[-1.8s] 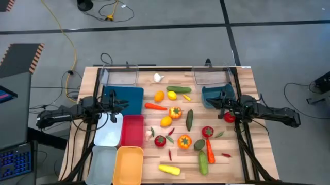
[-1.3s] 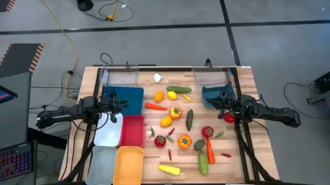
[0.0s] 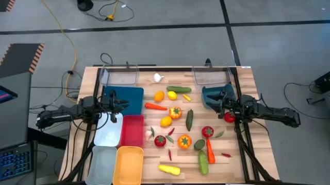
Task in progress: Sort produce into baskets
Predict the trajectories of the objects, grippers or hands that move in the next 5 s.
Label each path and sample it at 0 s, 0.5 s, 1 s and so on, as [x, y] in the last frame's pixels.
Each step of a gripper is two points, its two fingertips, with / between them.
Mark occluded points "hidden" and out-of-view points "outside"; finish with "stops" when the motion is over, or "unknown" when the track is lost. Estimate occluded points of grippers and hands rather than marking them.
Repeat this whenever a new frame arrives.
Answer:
robot's right gripper: [206, 102]/[207, 96] [207, 102]/[208, 94] [207, 102]/[208, 94] [207, 104]/[208, 94] [211, 103]/[211, 93] [203, 113]/[202, 101] [201, 130]/[203, 118] [208, 136]/[211, 124] [209, 136]/[211, 124] [207, 136]/[209, 126] [207, 135]/[208, 125]

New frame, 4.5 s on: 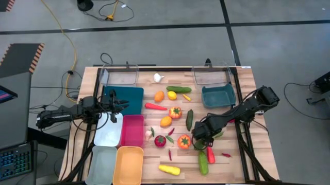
red tomato: hidden hidden hidden hidden hidden [204, 72] [203, 75] [214, 77] [219, 79] [213, 79] [210, 81]
robot's left gripper: [129, 103]/[129, 105] [129, 103]/[129, 105] [129, 103]/[129, 105] [129, 103]/[129, 105] [129, 103]/[129, 105] [129, 103]/[129, 105] [128, 100]/[128, 103] [126, 93]/[127, 96] [146, 93]/[147, 101] [160, 102]/[161, 110] [164, 113]/[166, 120]
robot's right gripper: [207, 136]/[209, 126] [207, 135]/[208, 125] [201, 113]/[202, 103] [204, 87]/[209, 78] [206, 76]/[213, 69] [206, 76]/[213, 69] [205, 77]/[213, 69] [207, 74]/[215, 66] [207, 83]/[215, 74] [204, 100]/[210, 90] [201, 113]/[205, 102]

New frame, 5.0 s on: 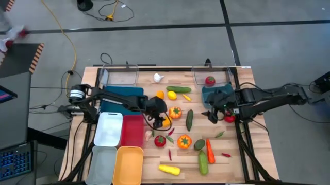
golden yellow lemon: [166, 122] [166, 122] [167, 122] [167, 122] [166, 122] [166, 123] [163, 115] [159, 104] [138, 81] hidden [131, 76]
robot's left gripper: [164, 113]/[166, 120] [165, 117]/[167, 124] [167, 118]/[169, 125] [167, 121]/[168, 126] [167, 121]/[168, 126] [166, 120]/[167, 128] [166, 120]/[167, 126] [160, 100]/[161, 106] [131, 73]/[135, 77] [123, 68]/[130, 74] [124, 69]/[131, 75]
robot's right gripper: [201, 113]/[205, 102] [197, 119]/[200, 107] [197, 122]/[199, 110] [196, 122]/[199, 110] [196, 122]/[199, 110] [196, 122]/[199, 110] [196, 122]/[199, 110] [196, 122]/[199, 110] [196, 122]/[199, 110] [196, 122]/[199, 110] [204, 122]/[206, 110]

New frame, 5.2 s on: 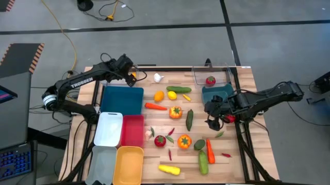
robot's right gripper: [205, 122]/[207, 110] [204, 122]/[206, 109] [204, 122]/[206, 109] [194, 129]/[196, 117] [184, 144]/[181, 130] [185, 145]/[181, 132] [186, 147]/[182, 134] [188, 149]/[186, 136] [186, 144]/[187, 134] [185, 145]/[187, 134] [186, 147]/[187, 135]

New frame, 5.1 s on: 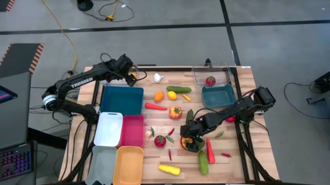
orange bell pepper: [188, 142] [187, 141] [185, 136] [187, 119] [201, 85] [208, 72] [207, 73] [205, 77] stops
robot's left gripper: [125, 69]/[132, 75] [125, 69]/[132, 75] [125, 69]/[131, 75] [125, 69]/[132, 75] [125, 69]/[132, 75] [125, 69]/[132, 75] [125, 69]/[132, 75] [125, 69]/[132, 75] [125, 69]/[132, 75] [131, 68]/[137, 76] [145, 78]/[149, 86]
robot's right gripper: [186, 147]/[187, 134] [186, 145]/[185, 133] [185, 141]/[184, 128] [186, 124]/[187, 112] [198, 85]/[205, 75] [205, 75]/[214, 67] [204, 78]/[213, 70] [206, 81]/[215, 73] [206, 79]/[214, 71] [200, 89]/[206, 78] [197, 96]/[202, 85]

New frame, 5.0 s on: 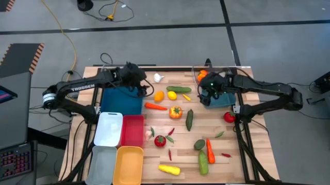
orange fruit: [159, 96] [159, 96] [159, 96] [159, 96] [153, 89] [146, 80] [139, 72] [132, 69] [130, 69] [128, 72] [120, 80]
robot's left gripper: [145, 78]/[149, 86] [151, 86]/[155, 93] [157, 91]/[161, 98] [156, 91]/[161, 98] [157, 92]/[160, 97] [157, 87]/[159, 93] [137, 69]/[142, 75] [126, 67]/[131, 72] [126, 69]/[131, 74] [124, 67]/[130, 74] [123, 67]/[130, 74]
robot's right gripper: [197, 96]/[202, 85] [196, 100]/[200, 89] [196, 103]/[199, 90] [196, 103]/[199, 90] [196, 102]/[199, 90] [196, 103]/[199, 90] [196, 103]/[199, 90] [196, 103]/[199, 90] [196, 103]/[199, 90] [196, 103]/[199, 90] [205, 105]/[209, 93]

